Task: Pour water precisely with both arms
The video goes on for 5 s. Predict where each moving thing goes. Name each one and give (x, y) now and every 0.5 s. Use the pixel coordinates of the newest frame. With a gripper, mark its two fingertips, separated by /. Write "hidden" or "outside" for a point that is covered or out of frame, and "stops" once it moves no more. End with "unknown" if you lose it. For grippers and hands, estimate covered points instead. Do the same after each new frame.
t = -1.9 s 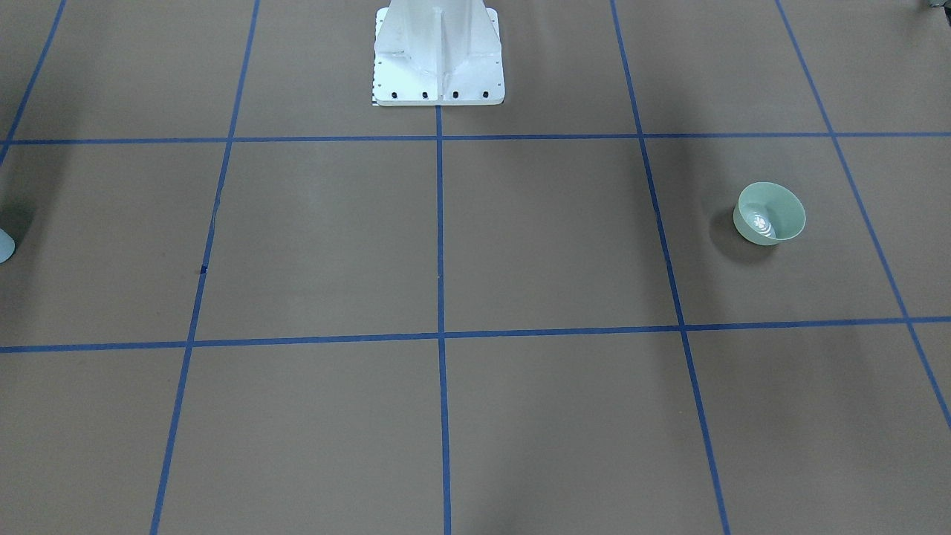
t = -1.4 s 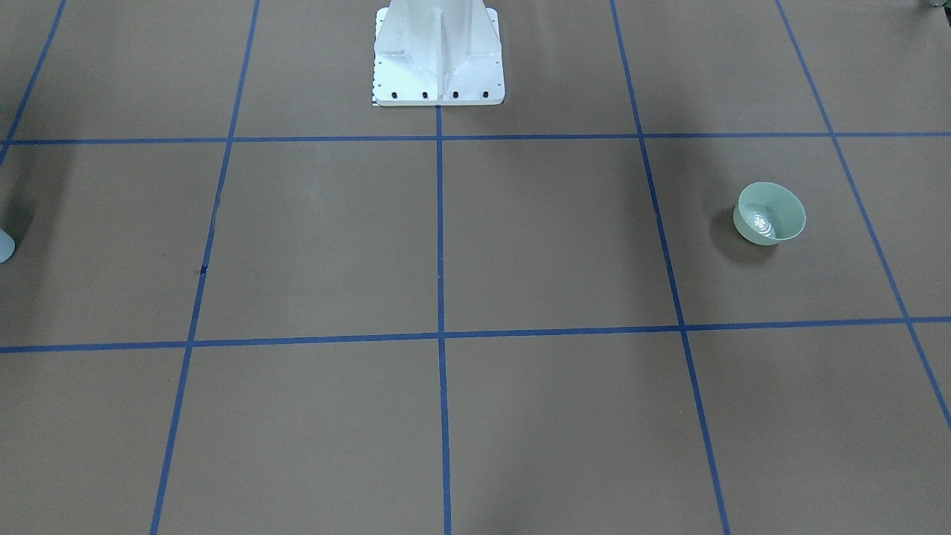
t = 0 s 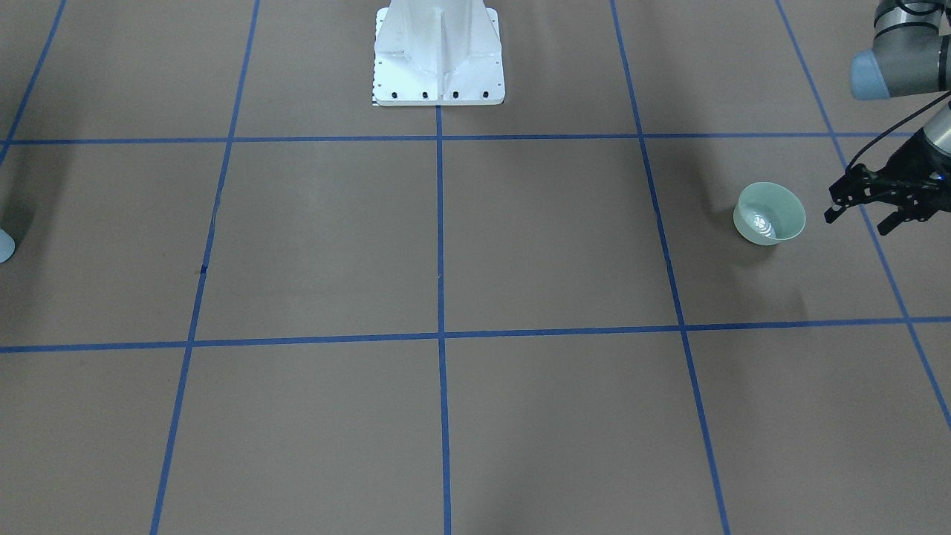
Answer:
pale green bowl: (770, 213) (770, 213) (735, 223) (697, 233) (659, 244) (519, 258) (444, 260) (429, 260) stops
robot's left gripper: (880, 234)/(829, 222) (838, 231)/(794, 222) (802, 231)/(793, 228) (770, 228)/(769, 227) (697, 257)/(696, 256) (550, 270)/(549, 269) (469, 269)/(467, 269) (478, 273)/(448, 265) (575, 289)/(521, 269) (796, 310)/(731, 286) outside

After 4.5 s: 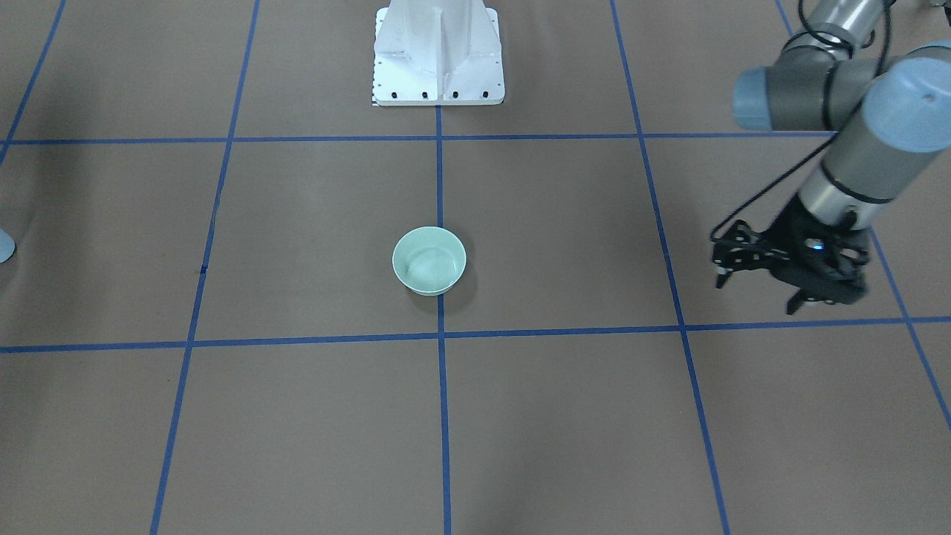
robot's left gripper: (783, 310)/(719, 285) outside outside outside outside outside outside outside outside outside outside
robot's right gripper: outside outside outside (22, 197)/outside (27, 210)/outside (7, 224)/outside (5, 238)/outside outside outside outside outside

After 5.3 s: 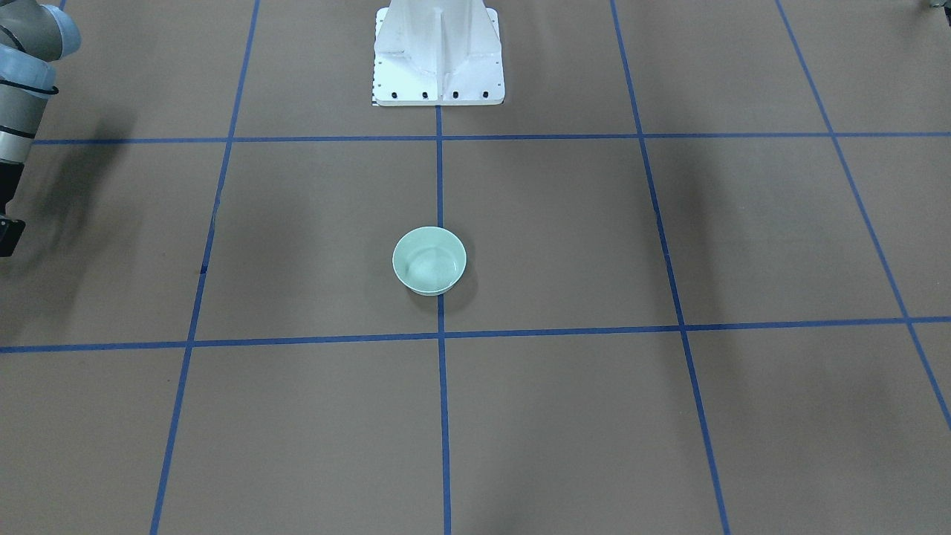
light blue cup: hidden hidden (168, 279) (210, 262) (282, 236) (329, 232) (359, 231) (388, 230) (399, 227) (409, 224) (419, 220)
robot's right gripper: outside (54, 303)/(8, 294) (147, 297)/(97, 298) (249, 276)/(203, 292) (307, 232)/(275, 261) (355, 230)/(327, 259) (385, 227)/(357, 254) (393, 221)/(364, 245) (399, 210)/(368, 232) (404, 201)/(374, 221) (418, 207)/(388, 225)

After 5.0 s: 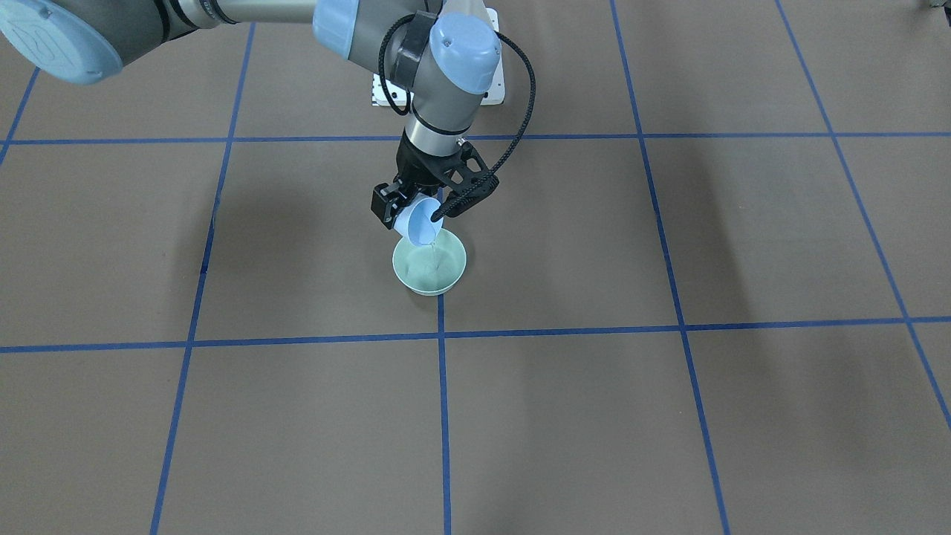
light blue cup: (419, 220) (414, 206) (409, 193) (405, 183) (405, 183) (405, 194) (381, 219) (299, 236) (217, 253) (136, 263) (91, 274)
robot's right gripper: (418, 206)/(388, 224) (420, 195)/(390, 211) (409, 181)/(378, 194) (409, 176)/(380, 187) (403, 176)/(375, 187) (412, 181)/(383, 192) (389, 208)/(353, 222) (329, 226)/(287, 241) (248, 251)/(199, 266) (169, 261)/(120, 276) (108, 289)/(59, 302)

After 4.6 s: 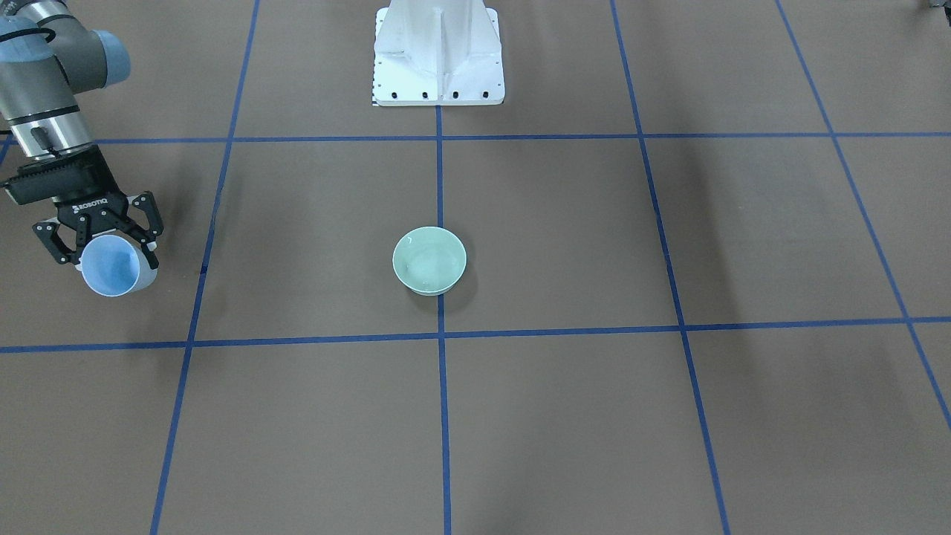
light blue cup: (117, 265) (84, 276) (50, 288) (62, 290) (64, 300) (66, 297) stops
robot's left gripper: outside outside outside outside outside outside outside outside/(905, 242) (802, 282)/(748, 267) (646, 275)/(593, 272) (519, 249)/(466, 251)
robot's right gripper: (155, 268)/(107, 283) (98, 292)/(49, 304) (79, 297)/(29, 309) (84, 290)/(19, 305) (55, 292)/outside outside outside outside outside outside outside

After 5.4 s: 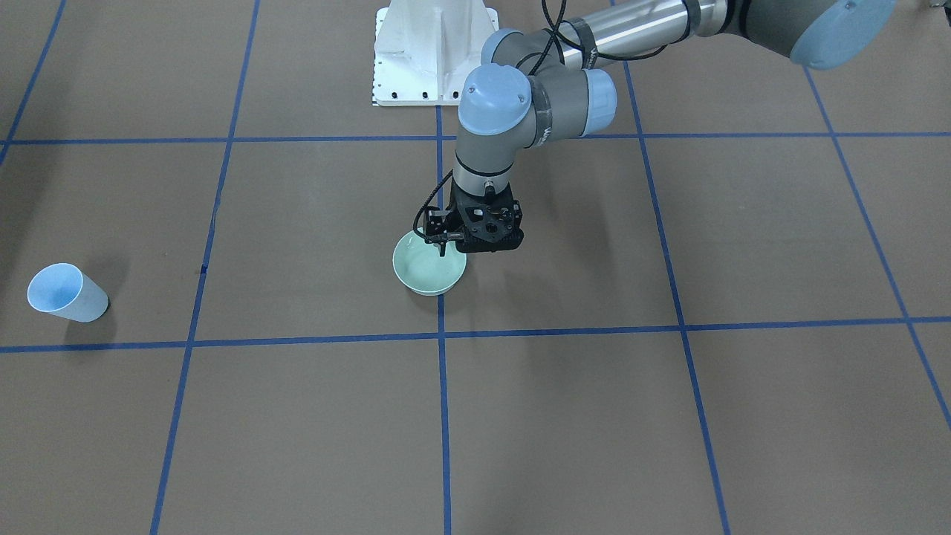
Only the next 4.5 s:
pale green bowl: (429, 260) (429, 259) (428, 259) (456, 256) (560, 259) (663, 262) (732, 260) (774, 256) (789, 259) (791, 262)
robot's left gripper: (490, 250)/(442, 253) (476, 258)/(458, 260) (464, 257)/(463, 257) (470, 256)/(469, 256) (560, 273)/(559, 273) (709, 282)/(708, 281) (778, 264)/(777, 263) (818, 266)/(817, 265) (831, 273)/(820, 268) (917, 285)/(863, 266)

